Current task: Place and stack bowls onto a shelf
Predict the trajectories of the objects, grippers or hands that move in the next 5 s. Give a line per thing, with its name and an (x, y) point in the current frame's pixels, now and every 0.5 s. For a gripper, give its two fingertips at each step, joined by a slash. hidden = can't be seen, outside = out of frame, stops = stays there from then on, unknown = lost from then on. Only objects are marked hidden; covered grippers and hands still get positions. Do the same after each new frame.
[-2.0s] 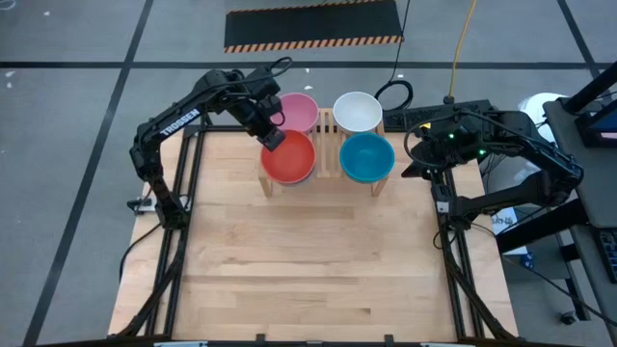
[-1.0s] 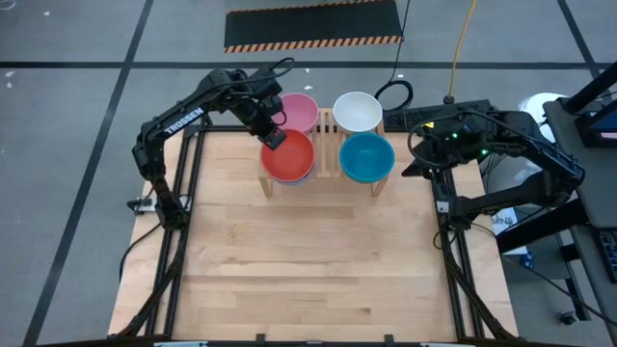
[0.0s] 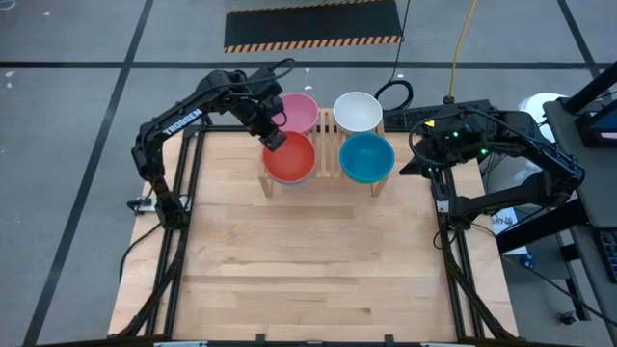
robot's left gripper: (273, 138)/(277, 141) (272, 129)/(275, 133) (280, 132)/(282, 137) (279, 132)/(280, 136) (278, 136)/(278, 136) (277, 139)/(277, 139) (277, 137)/(277, 137) (278, 138)/(278, 138) (278, 143)/(278, 144) (273, 141)/(273, 141) (240, 143)/(241, 143)
robot's right gripper: (400, 174)/(400, 174) (400, 174)/(400, 174) (400, 174)/(400, 174) (400, 174)/(400, 174) (400, 174)/(400, 174) (400, 174)/(400, 174) (400, 174)/(400, 174) (400, 174)/(400, 174) (400, 174)/(400, 174) (401, 175)/(401, 175) (421, 173)/(421, 173)

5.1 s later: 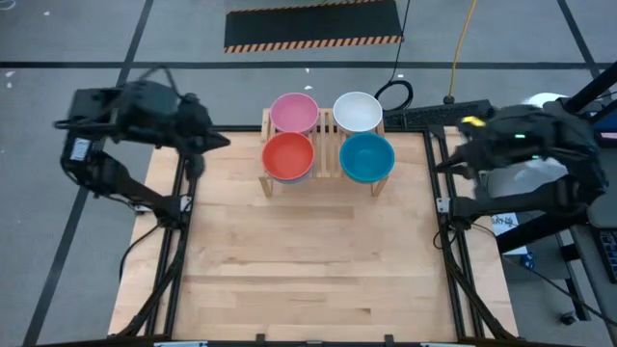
robot's left gripper: (232, 142)/(232, 142) (183, 139)/(183, 140) (144, 143)/(144, 144) (114, 152)/(114, 153) (92, 162)/(92, 163) (83, 165)/(83, 166) (125, 165)/(125, 166) (169, 176)/(169, 177) (193, 170)/(193, 171) (210, 174)/(210, 175) (229, 181)/(229, 182)
robot's right gripper: (429, 172)/(429, 172) (473, 167)/(473, 167) (493, 169)/(493, 169) (517, 160)/(517, 160) (535, 165)/(535, 165) (546, 163)/(546, 163) (496, 167)/(496, 167) (448, 172)/(448, 172) (430, 169)/(430, 169) (411, 173)/(411, 173) (394, 178)/(394, 178)

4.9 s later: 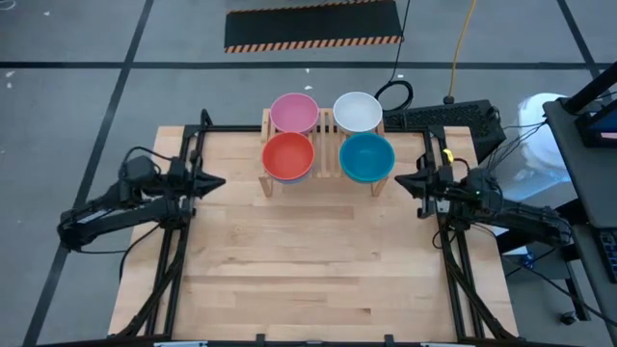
robot's left gripper: (226, 181)/(226, 182) (239, 191)/(239, 192) (245, 201)/(245, 202) stops
robot's right gripper: (397, 177)/(397, 177) (388, 179)/(388, 179) (387, 179)/(387, 179) (382, 182)/(382, 182) (382, 185)/(382, 185) (380, 187)/(380, 187) (379, 188)/(379, 188) (381, 187)/(381, 187) (396, 181)/(396, 181) stops

